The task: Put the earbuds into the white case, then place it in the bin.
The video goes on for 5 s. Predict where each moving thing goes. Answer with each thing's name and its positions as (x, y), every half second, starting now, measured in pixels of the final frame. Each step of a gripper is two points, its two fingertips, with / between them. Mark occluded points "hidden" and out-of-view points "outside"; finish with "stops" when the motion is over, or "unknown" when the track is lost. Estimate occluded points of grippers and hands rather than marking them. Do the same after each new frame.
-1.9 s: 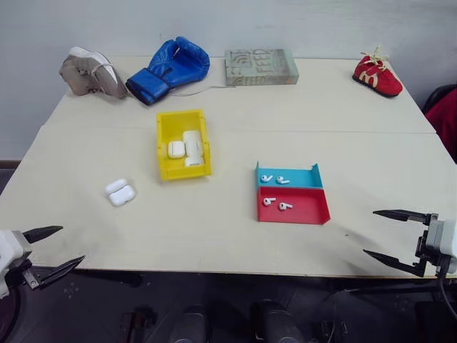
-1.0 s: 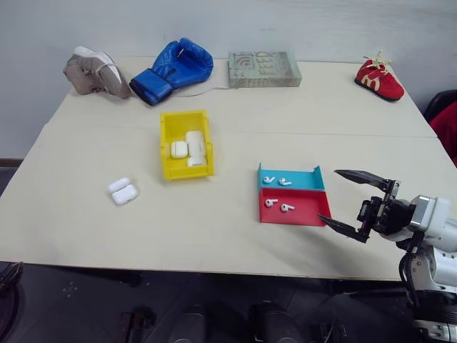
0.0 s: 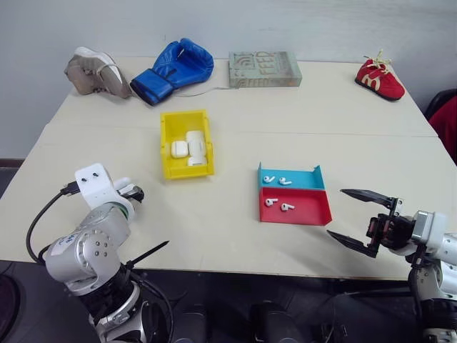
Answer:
white earbud charging case: (124, 191) (127, 190) (131, 188) (128, 181) (134, 159) (222, 179) (234, 198) (227, 203) (226, 207) stops
left gripper: (104, 198)/(139, 198) (110, 197)/(144, 196) (116, 197)/(149, 193) (118, 189)/(141, 183) (127, 164)/(151, 166) (219, 169)/(231, 201) (230, 187)/(242, 222) (224, 192)/(236, 225) (224, 196)/(235, 228) stops
right gripper: (340, 190)/(326, 230) (341, 189)/(326, 230) (341, 189)/(324, 230) (343, 190)/(326, 232) (367, 210)/(350, 248) (396, 234)/(379, 268) (318, 190)/(312, 225) (297, 195)/(295, 215) (288, 199)/(288, 213) (286, 201)/(286, 214) (284, 202)/(284, 213)

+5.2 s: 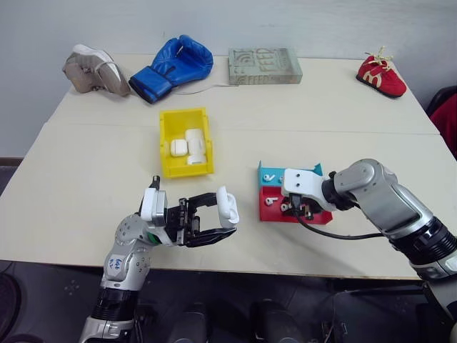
white earbud charging case: (228, 208) (229, 206) (238, 196) (250, 179) (251, 177) (250, 178) (244, 183) (224, 197) stops
white earbud: (286, 207) (291, 199) (287, 159) (259, 153) (259, 158) (256, 165) (250, 173) (229, 189) stops
left gripper: (226, 197)/(237, 229) (227, 195)/(238, 228) (235, 186)/(248, 222) (245, 172)/(261, 207) (246, 170)/(262, 205) (245, 171)/(261, 207) (240, 174)/(256, 211) (221, 188)/(235, 221) (220, 189)/(234, 220) (223, 188)/(238, 219) (221, 188)/(236, 218)
right gripper: (283, 202)/(283, 213) (287, 194)/(286, 202) (284, 150)/(280, 163) (256, 142)/(252, 157) (257, 147)/(253, 161) (263, 146)/(257, 174) (290, 156)/(280, 193) (402, 211)/(378, 234) (348, 172)/(332, 195) (288, 163)/(287, 175) (283, 168)/(281, 180)

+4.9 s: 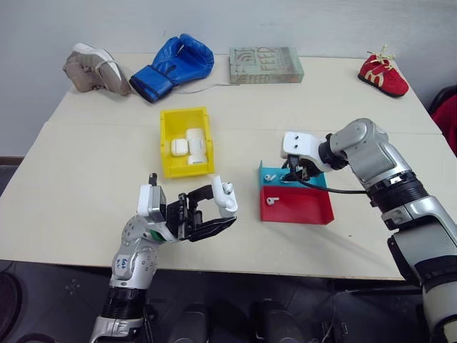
white earbud charging case: (225, 197) (224, 194) (223, 194) (227, 191) (238, 182) (242, 176) (244, 174) (246, 175) (247, 176) (245, 177) (246, 185)
white earbud: (228, 188) (226, 186) (226, 185) (230, 182) (242, 172) (245, 166) (248, 164) (249, 165) (250, 166) (248, 168) (243, 169)
white earbud: (285, 179) (286, 179) (284, 179) (287, 172) (295, 138) (270, 160) (260, 168) (258, 168) (255, 172) (251, 178) (246, 184)
left gripper: (221, 189)/(236, 218) (220, 186)/(236, 216) (219, 186)/(236, 215) (223, 183)/(239, 213) (233, 173)/(251, 207) (236, 167)/(255, 202) (239, 165)/(258, 199) (241, 166)/(259, 200) (242, 168)/(260, 201) (240, 170)/(257, 202) (242, 176)/(256, 205)
right gripper: (282, 167)/(281, 179) (285, 173)/(284, 184) (283, 174)/(283, 184) (285, 167)/(285, 176) (292, 132)/(291, 142) (268, 154)/(266, 165) (258, 162)/(256, 172) (256, 162)/(254, 173) (254, 166)/(251, 177) (261, 175)/(262, 192) (266, 184)/(271, 205)

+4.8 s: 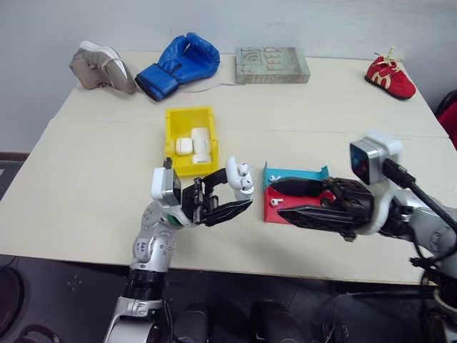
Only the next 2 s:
white earbud charging case: (241, 179) (255, 193) (255, 197) (208, 140) (187, 130)
left gripper: (235, 172)/(252, 202) (252, 181)/(261, 211) (253, 184)/(258, 213) (201, 133)/(217, 154) (177, 118)/(199, 133)
right gripper: (271, 184)/(277, 212) (260, 184)/(262, 195) (269, 197)/(269, 201) (346, 182)/(333, 196) (362, 171)/(331, 201)

